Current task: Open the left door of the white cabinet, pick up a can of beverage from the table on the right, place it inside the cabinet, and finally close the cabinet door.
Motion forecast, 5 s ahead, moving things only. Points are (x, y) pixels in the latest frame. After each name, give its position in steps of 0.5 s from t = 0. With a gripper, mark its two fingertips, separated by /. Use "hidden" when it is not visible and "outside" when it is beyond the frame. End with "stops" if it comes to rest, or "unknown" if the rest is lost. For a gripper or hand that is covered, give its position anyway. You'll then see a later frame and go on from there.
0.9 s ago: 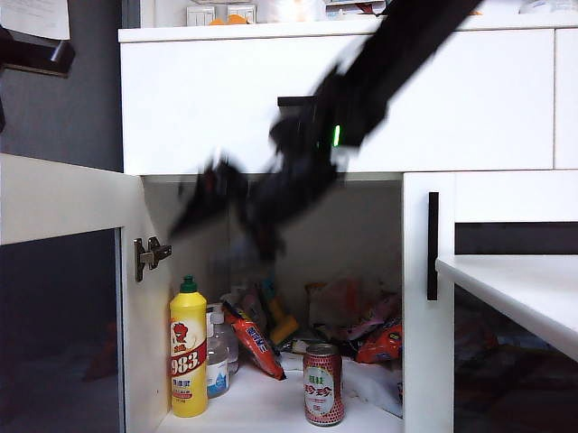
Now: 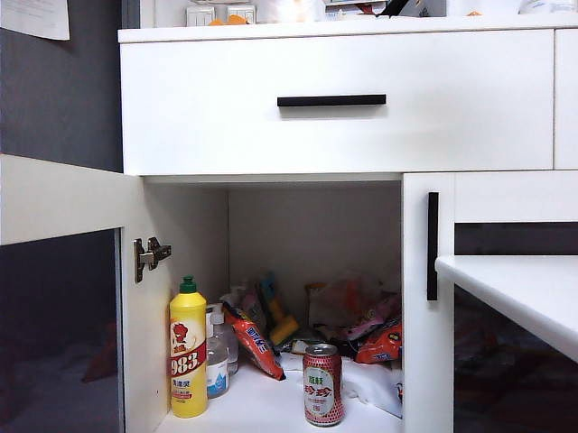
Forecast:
white cabinet door with glass panel: (61, 298) (61, 298) (61, 298) (71, 296) (185, 293) (230, 297) (247, 299) (266, 302) stops
robot's left gripper: outside outside outside (7, 152)/(8, 152) (141, 143)/(142, 143) (189, 173)/(190, 173) (236, 200)/(236, 200) (286, 204)/(286, 204) (316, 201)/(317, 200) (317, 193)/(317, 193) (264, 26)/(264, 26)

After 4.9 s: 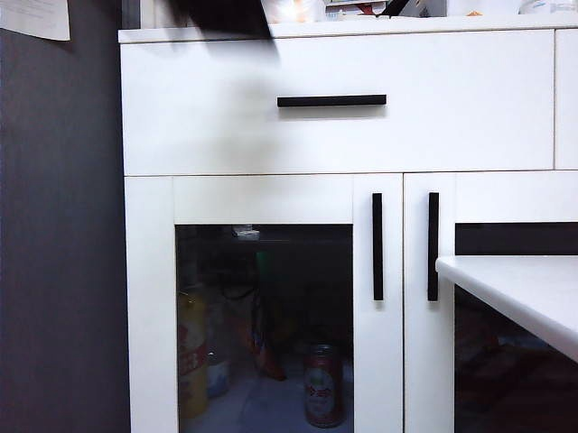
robot's left gripper: (275, 59)/(275, 58) outside outside (4, 91)/(4, 91) outside outside outside outside outside outside outside

